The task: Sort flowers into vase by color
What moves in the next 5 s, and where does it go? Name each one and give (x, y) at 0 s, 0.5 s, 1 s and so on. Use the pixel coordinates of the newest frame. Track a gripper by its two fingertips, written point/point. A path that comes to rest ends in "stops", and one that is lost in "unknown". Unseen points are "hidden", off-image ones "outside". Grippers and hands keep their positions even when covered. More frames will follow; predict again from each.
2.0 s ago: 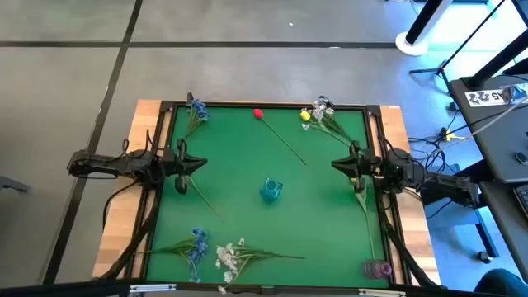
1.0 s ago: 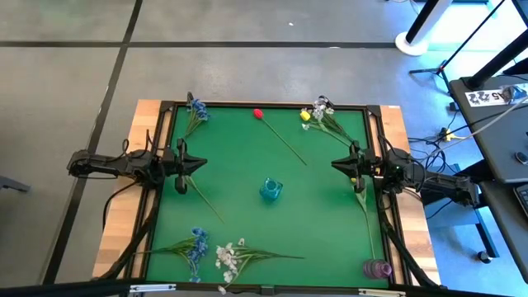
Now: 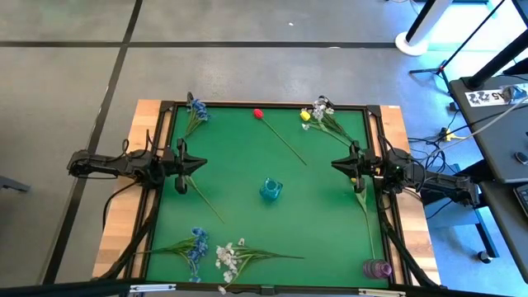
white flower bunch: (331, 122) (331, 122) (331, 122) (331, 122) (331, 122) (331, 122) (330, 116) (327, 101) (275, 121) (263, 141) (265, 152)
robot's right gripper: (332, 165)/(332, 163) (334, 161)/(334, 159) (323, 150)/(324, 148) (330, 131)/(332, 129) (324, 130)/(334, 126) (329, 124)/(339, 120) (329, 127)/(334, 125) (323, 102)/(324, 102) (275, 140)/(275, 139) (263, 154)/(264, 153) (261, 168)/(262, 165)

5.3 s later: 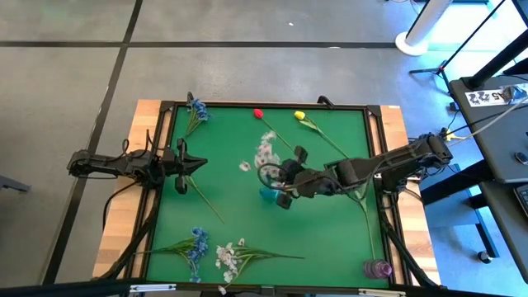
yellow tulip: (363, 208) (363, 208) (363, 208) (364, 206) (352, 200) (334, 195) (332, 197) (325, 185) (311, 174) (290, 170) (275, 172)
robot's right gripper: (269, 175)/(272, 168) (302, 178)/(310, 165) (340, 190)/(353, 181) (359, 196)/(370, 191) (353, 185)/(355, 185) (327, 179)/(328, 179) (320, 183)/(328, 178) (321, 177)/(323, 176) (308, 144)/(309, 143) (278, 163)/(278, 163) (273, 163)/(273, 162)

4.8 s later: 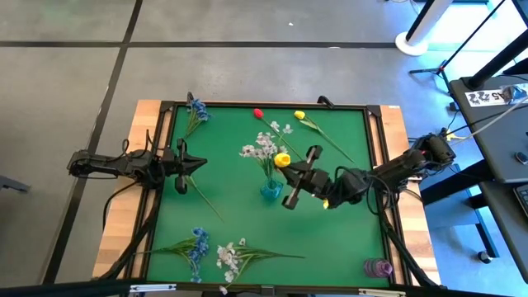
yellow tulip: (278, 169) (273, 176) (277, 180) (283, 166) (276, 157) stops
yellow tulip: (320, 134) (320, 134) (320, 134) (320, 134) (320, 134) (320, 134) (321, 133) (321, 157) (319, 162) (316, 155) (312, 152)
robot's right gripper: (274, 161)/(274, 160) (267, 171)/(268, 170) (284, 177)/(289, 164) (326, 151)/(334, 139) (323, 141)/(330, 132) (312, 131)/(320, 124) (319, 131)/(319, 130) (324, 162)/(325, 160) (304, 156)/(309, 148) (306, 155)/(306, 154) (313, 148)/(313, 147)

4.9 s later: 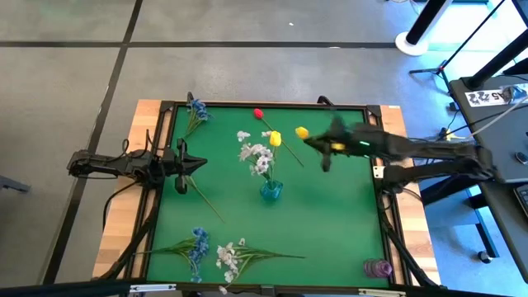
yellow tulip: (314, 148) (307, 164) (301, 180) (292, 180) (283, 176) (285, 176) stops
white flower bunch: (245, 259) (245, 259) (245, 259) (245, 259) (245, 259) (245, 259) (245, 259) (245, 259) (245, 259) (245, 259) (254, 252)
robot's right gripper: (305, 142)/(305, 141) (338, 176)/(338, 175) (303, 181)/(303, 181) (289, 174)/(289, 173) (277, 169)/(279, 164) (280, 179)/(285, 161) (286, 188)/(289, 166) (301, 253)/(296, 227) (292, 276)/(289, 256) (289, 264)/(289, 249) (298, 245)/(298, 244)

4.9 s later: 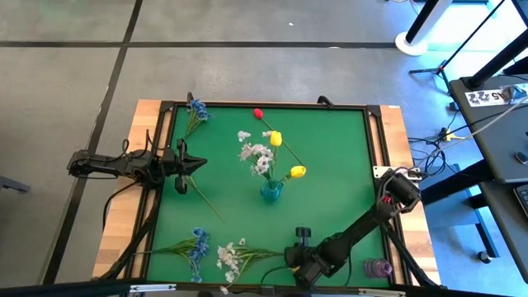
white flower bunch: (245, 259) (290, 223) (295, 226) (290, 226) (292, 226) (294, 222) (284, 211) (274, 200) (266, 194) (265, 191) (264, 190)
robot's right gripper: (292, 252)/(292, 250) (335, 219)/(335, 218) (310, 236)/(309, 220) (295, 228)/(296, 218) (283, 238)/(283, 236) (285, 218)/(285, 217) (274, 190)/(274, 189) (272, 190)/(272, 189) (269, 191)/(270, 190) (266, 188)/(267, 184) (283, 202)/(283, 187)

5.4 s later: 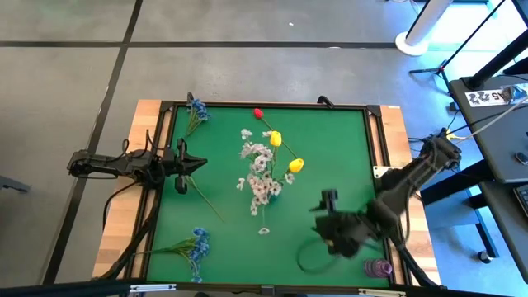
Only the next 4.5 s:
red tulip: (278, 134) (278, 134) (278, 134) (278, 134) (293, 151) (311, 171) (323, 183) stops
robot's right gripper: (311, 227)/(310, 211) (322, 207)/(327, 196) (302, 167)/(307, 161) (300, 165)/(305, 158) (306, 168)/(307, 167) (354, 199)/(355, 198) (328, 194)/(333, 187) (304, 171)/(309, 165) (307, 167)/(311, 163) (303, 168)/(303, 168)

